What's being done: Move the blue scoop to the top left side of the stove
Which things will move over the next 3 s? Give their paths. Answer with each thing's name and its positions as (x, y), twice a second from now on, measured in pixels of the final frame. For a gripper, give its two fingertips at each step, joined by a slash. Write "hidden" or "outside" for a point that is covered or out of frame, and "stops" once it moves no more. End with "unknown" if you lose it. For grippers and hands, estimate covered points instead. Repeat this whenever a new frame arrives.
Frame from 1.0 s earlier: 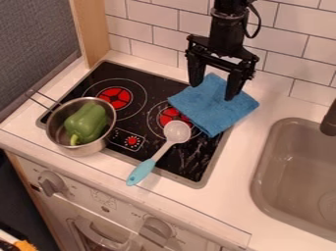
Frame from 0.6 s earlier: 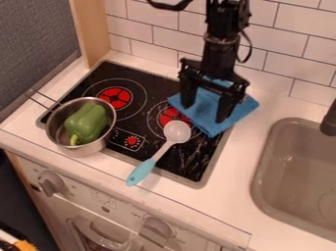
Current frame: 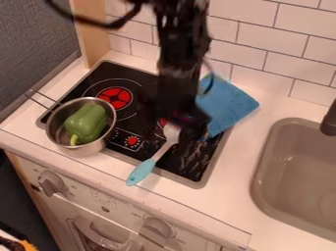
white scoop with blue handle: (161, 150) (161, 150) (161, 150) (161, 142) (149, 99) (123, 68) (118, 59)
black robot gripper: (149, 132)/(184, 147) (134, 157)/(169, 173) (135, 166)/(161, 180) (138, 159)/(154, 168) (128, 115)/(142, 123) (107, 83)/(120, 90) (100, 73)/(118, 79)

